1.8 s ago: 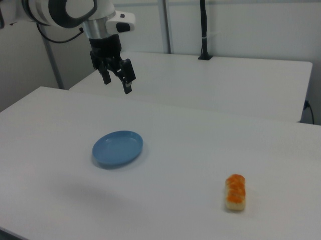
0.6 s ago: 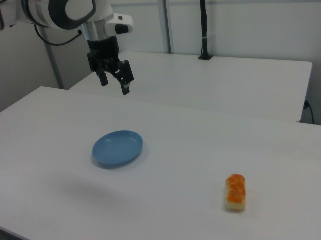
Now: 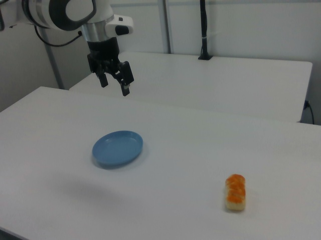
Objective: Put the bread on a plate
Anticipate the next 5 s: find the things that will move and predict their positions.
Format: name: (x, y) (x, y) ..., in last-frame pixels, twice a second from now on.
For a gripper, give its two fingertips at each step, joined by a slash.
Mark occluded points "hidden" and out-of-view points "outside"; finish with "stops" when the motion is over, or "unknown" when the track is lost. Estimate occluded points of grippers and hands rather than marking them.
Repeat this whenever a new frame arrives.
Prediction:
orange-topped bread roll: (235, 193) (235, 193) (235, 193) (235, 193) (235, 193) (235, 193) (235, 193) (235, 193) (235, 193) (234, 188) (231, 179)
black two-finger gripper: (105, 86)/(126, 95) (104, 87)/(126, 95) (104, 87)/(127, 95) (104, 88)/(127, 96) (106, 99)/(131, 107) (140, 129)/(167, 134) (173, 158)/(203, 161) (198, 178)/(230, 181) (211, 184)/(242, 189) (217, 184)/(244, 189) (220, 177)/(240, 182)

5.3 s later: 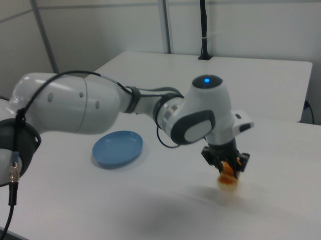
orange-topped bread roll: (229, 175) (187, 158) (144, 142) (120, 132) (122, 133) (121, 136) (120, 140) (118, 143) stops
black two-finger gripper: (221, 173)/(237, 179) (180, 157)/(193, 161) (138, 140)/(149, 144) (114, 130)/(124, 134) (117, 130)/(126, 135) (116, 131)/(127, 136) (114, 131)/(128, 137) (112, 130)/(129, 138) (114, 99)/(130, 109) (115, 77)/(131, 88) (115, 80)/(134, 90)

